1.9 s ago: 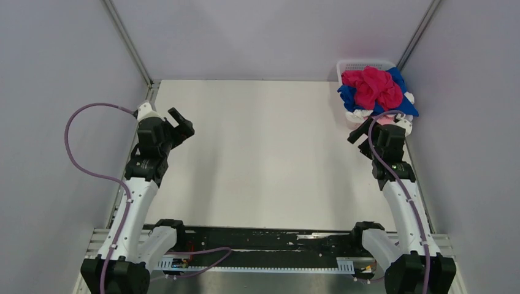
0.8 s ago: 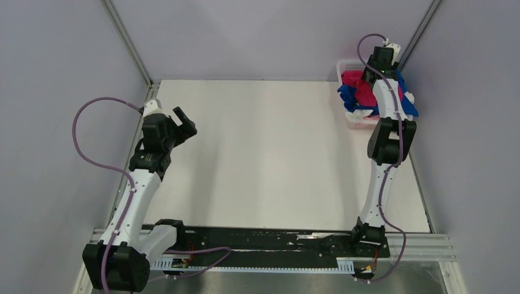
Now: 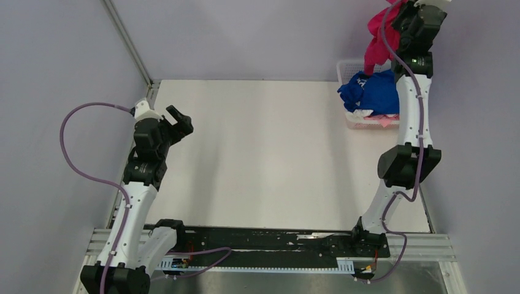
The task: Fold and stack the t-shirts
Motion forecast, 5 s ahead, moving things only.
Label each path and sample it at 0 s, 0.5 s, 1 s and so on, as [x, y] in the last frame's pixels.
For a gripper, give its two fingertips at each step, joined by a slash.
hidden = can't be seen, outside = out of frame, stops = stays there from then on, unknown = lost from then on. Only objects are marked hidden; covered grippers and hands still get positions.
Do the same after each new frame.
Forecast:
red t-shirt: [386, 34] [341, 50] [303, 113] [276, 156] [276, 156] [276, 156] [275, 154] [276, 124] [277, 116] [283, 154] [281, 172]
robot's left gripper: [168, 128]/[188, 117] [168, 133]/[188, 121] [171, 141]/[191, 129] [196, 165]/[215, 154] [208, 175]/[225, 168] [226, 168]/[226, 168] [224, 160]/[224, 160] [192, 96]/[192, 96] [128, 69]/[128, 69] [170, 114]/[171, 113] [177, 147]/[198, 137]
robot's right gripper: [405, 6]/[406, 7] [308, 8]/[309, 7] [289, 119]/[307, 117] [316, 134]/[339, 139] [313, 154]/[335, 160] [315, 167]/[334, 175] [318, 170]/[318, 170] [346, 107]/[346, 107] [394, 76]/[395, 76] [351, 98]/[352, 98] [320, 125]/[343, 134]

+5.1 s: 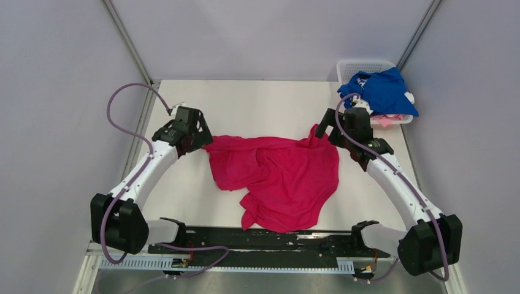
red t-shirt: [280, 176] [280, 176] [280, 176] [279, 173] [272, 148] [250, 128] [276, 154] [276, 170] stops
robot's left gripper: [186, 150]/[208, 140] [199, 170]/[219, 162] [204, 155]/[220, 148] [215, 148]/[215, 148] [193, 107]/[193, 107] [141, 101]/[141, 101] [160, 101]/[160, 101] [179, 132]/[198, 123] [197, 129]/[216, 120] [219, 128]/[236, 120] [223, 118]/[238, 111]
robot's right gripper: [316, 130]/[338, 139] [315, 155]/[337, 164] [316, 132]/[336, 139] [322, 138]/[323, 138] [344, 100]/[344, 100] [386, 96]/[387, 95] [377, 78]/[378, 78] [318, 95]/[337, 101] [312, 110]/[333, 118] [309, 136]/[329, 144] [307, 143]/[328, 149]

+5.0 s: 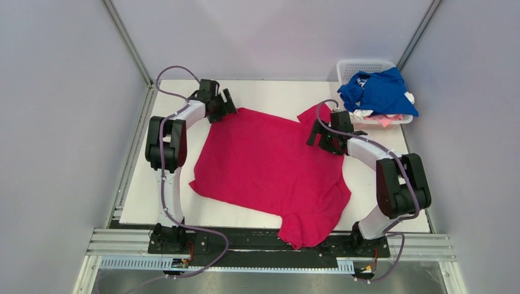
red t-shirt: [277, 170] [276, 167] [275, 165] [275, 165] [263, 164] [256, 164] [255, 164] [259, 163] stops
robot's left gripper: [223, 119]/[238, 112] [225, 105]/[237, 94] [207, 95]/[219, 81] [229, 125]/[246, 117] [209, 136]/[224, 125] [192, 146]/[207, 134] [199, 127]/[214, 115] [199, 130]/[214, 118] [203, 130]/[217, 117] [205, 127]/[224, 120] [202, 134]/[220, 127]
robot's right gripper: [308, 143]/[328, 150] [307, 141]/[327, 147] [310, 137]/[330, 144] [307, 137]/[327, 144] [281, 140]/[301, 143] [272, 129]/[293, 132] [302, 128]/[322, 135] [306, 128]/[324, 138] [317, 128]/[335, 140] [296, 120]/[317, 125] [317, 117]/[337, 124]

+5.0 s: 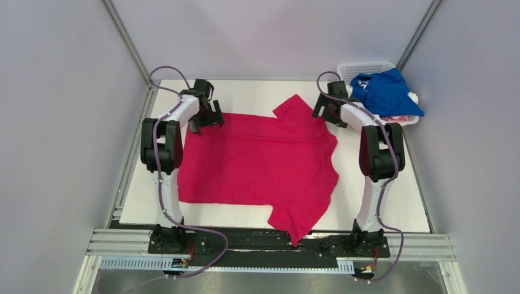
red t-shirt: [262, 162] [262, 162] [262, 161] [266, 153] [270, 142] stops
robot's left gripper: [202, 134]/[220, 127] [202, 133]/[221, 127] [202, 133]/[220, 127] [206, 123]/[223, 116] [211, 114]/[228, 106] [184, 158]/[204, 148] [181, 186]/[194, 171] [186, 179]/[192, 171] [190, 172]/[190, 172] [183, 178]/[183, 178] [183, 181]/[183, 181]
robot's right gripper: [318, 117]/[338, 124] [295, 118]/[316, 121] [299, 122]/[319, 125] [306, 104]/[325, 110] [309, 96]/[328, 102] [311, 128]/[333, 134] [314, 144]/[335, 151] [314, 146]/[336, 153] [316, 151]/[338, 158] [293, 186]/[311, 186] [295, 209]/[305, 208]

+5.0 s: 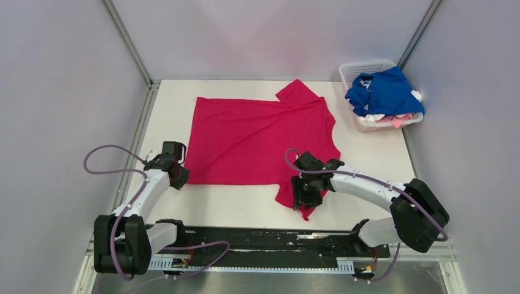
red t-shirt: [267, 145] [265, 149] [264, 150] [265, 145] [263, 140] [263, 139] [263, 137] [263, 136] [263, 137] [265, 142] [269, 155]
robot's left gripper: [183, 181]/[183, 181] [181, 183]/[181, 183] [181, 183]/[181, 183] [184, 166]/[184, 166] [182, 155]/[182, 155] [186, 150]/[186, 150] [186, 150]/[190, 145] [183, 142]/[198, 127] [195, 153]/[209, 139] [194, 159]/[209, 145] [193, 175]/[211, 163]
robot's right gripper: [295, 209]/[305, 208] [302, 225]/[303, 225] [303, 212]/[303, 212] [307, 178]/[307, 178] [311, 159]/[311, 159] [312, 149]/[313, 149] [305, 133]/[310, 120] [311, 107]/[335, 104] [298, 152]/[316, 161] [313, 164]/[331, 177] [321, 175]/[340, 189]

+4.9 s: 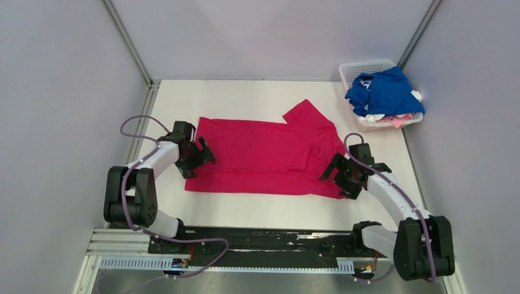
robot's left gripper: [197, 175]/[214, 163] [189, 161]/[207, 148] [187, 160]/[206, 148] [188, 161]/[207, 149] [189, 161]/[208, 149] [204, 171]/[222, 161] [205, 174]/[223, 163] [205, 175]/[223, 164] [195, 130]/[213, 120] [197, 123]/[210, 118] [202, 125]/[209, 123]
robot's right gripper: [320, 179]/[339, 193] [300, 162]/[319, 170] [286, 159]/[305, 167] [269, 146]/[289, 151] [269, 140]/[290, 145] [308, 170]/[328, 180] [322, 174]/[341, 189] [325, 168]/[346, 181] [317, 136]/[337, 145] stops

